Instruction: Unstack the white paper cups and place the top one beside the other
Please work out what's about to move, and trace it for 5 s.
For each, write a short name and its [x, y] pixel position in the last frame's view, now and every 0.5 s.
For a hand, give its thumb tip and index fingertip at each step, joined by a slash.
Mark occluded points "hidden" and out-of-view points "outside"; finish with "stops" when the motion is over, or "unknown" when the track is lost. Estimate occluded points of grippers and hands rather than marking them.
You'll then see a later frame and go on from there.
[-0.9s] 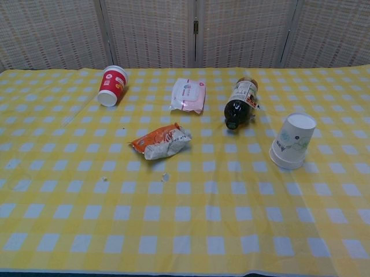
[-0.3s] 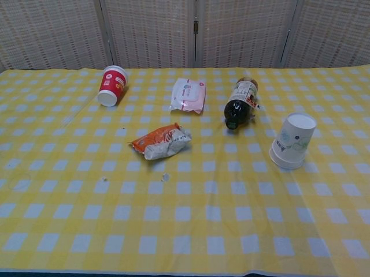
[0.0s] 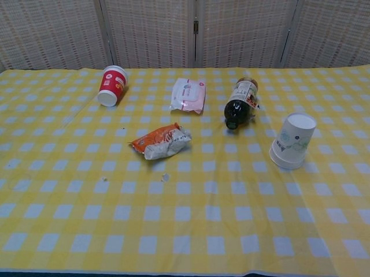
white paper cup with floral print: [294, 138] [294, 138] [294, 138] [294, 138] [294, 138] [294, 138] [296, 133] [302, 121] [293, 96] [267, 120] [258, 139]
five-fingered robot hand: outside [365, 122]/[329, 84] [316, 131]/[283, 101] [311, 133]/[280, 106] [308, 133]/[280, 110] [307, 132]/[283, 115] [309, 126]/[287, 110] [317, 113]/[293, 98] [311, 86]/[284, 70] [281, 111]/[257, 96] [269, 131]/[247, 118]

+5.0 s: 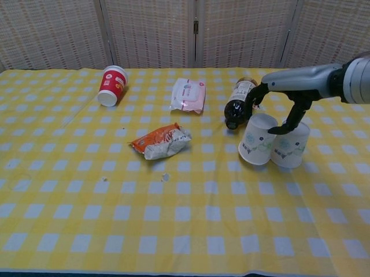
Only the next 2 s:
five-fingered robot hand: [269, 131]/[247, 118] [266, 134]/[245, 121] [266, 136]/[241, 115] [283, 115]/[253, 88] [358, 35]/[361, 0]

